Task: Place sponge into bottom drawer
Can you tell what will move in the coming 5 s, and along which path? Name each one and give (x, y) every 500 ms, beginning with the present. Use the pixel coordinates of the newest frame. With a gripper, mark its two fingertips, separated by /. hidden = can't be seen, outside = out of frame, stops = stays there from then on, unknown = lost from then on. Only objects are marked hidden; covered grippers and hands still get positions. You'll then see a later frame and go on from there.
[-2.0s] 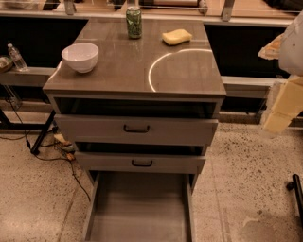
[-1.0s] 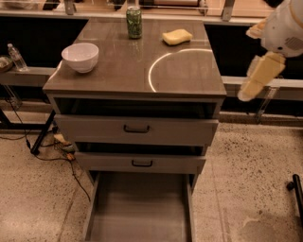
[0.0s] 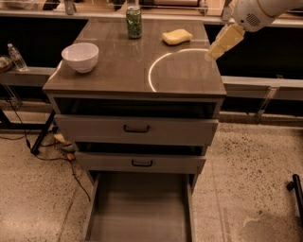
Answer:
yellow sponge: (177, 37) (177, 37) (177, 37) (177, 37) (177, 37) (177, 37) (177, 37) (177, 37) (177, 37) (179, 31) (177, 23)
robot gripper: (207, 59)/(212, 50) (195, 54)/(199, 45) (178, 48)/(184, 39) (172, 45)/(177, 37) (165, 43)/(171, 35) (160, 41)/(166, 34) (157, 41)/(163, 34) (156, 43)/(164, 35) (156, 44)/(166, 36) (167, 37)/(174, 29) (169, 28)/(175, 21)

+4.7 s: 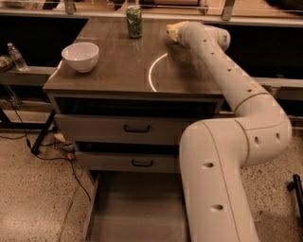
yellow sponge: (179, 29) (176, 21) (171, 20) (166, 23) (164, 27) (165, 32) (169, 43) (168, 56) (164, 73) (172, 93) (176, 99)
robot gripper: (170, 35)/(176, 26) (168, 25)/(174, 18) (164, 24)/(171, 17) (160, 27)/(167, 19) (159, 31)/(165, 23) (159, 38)/(165, 28) (163, 48)/(169, 38) (162, 61)/(169, 52) (159, 78)/(167, 70) (166, 100)/(175, 91) (171, 106)/(180, 97)

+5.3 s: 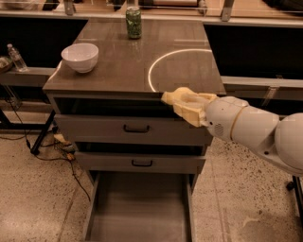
yellow sponge: (179, 99) (172, 115) (168, 141) (166, 161) (172, 174) (183, 182) (195, 193) (194, 203) (186, 215) (182, 213) (173, 211)
robot gripper: (173, 106)/(182, 97) (167, 123)/(175, 113) (164, 151)/(170, 141) (160, 171)/(166, 162) (166, 183)/(171, 175) (176, 192)/(182, 183) (188, 202)/(193, 193) (188, 211)/(192, 203) (181, 221)/(184, 214) (178, 220)/(181, 212) (169, 218)/(172, 210)

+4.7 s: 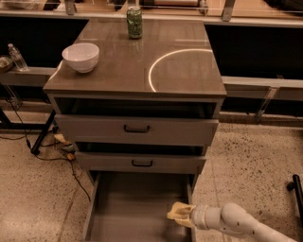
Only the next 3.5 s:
yellow sponge: (179, 212) (170, 210) (161, 209) (153, 209) (147, 209) (146, 211) (144, 213) (143, 214)
robot gripper: (174, 219)/(177, 211) (166, 217)/(169, 210) (157, 217)/(161, 209) (150, 217)/(153, 209) (144, 217)/(147, 209) (148, 224)/(156, 204) (152, 230)/(164, 199) (155, 234)/(170, 196)

